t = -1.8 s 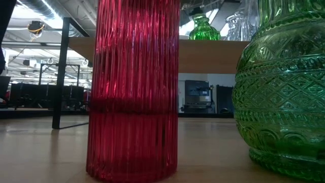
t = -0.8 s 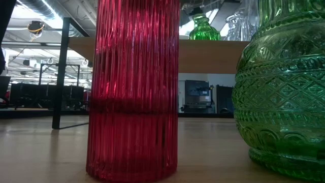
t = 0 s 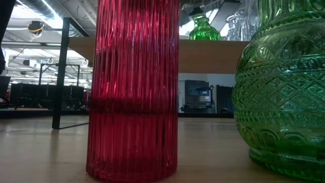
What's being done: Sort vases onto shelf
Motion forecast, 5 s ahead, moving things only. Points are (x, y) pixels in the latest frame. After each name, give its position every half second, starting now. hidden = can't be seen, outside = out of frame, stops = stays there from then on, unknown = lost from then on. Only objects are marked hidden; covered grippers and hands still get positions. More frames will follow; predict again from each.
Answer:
small pink glass vase: hidden hidden hidden hidden hidden hidden hidden hidden hidden (171, 17) (166, 23)

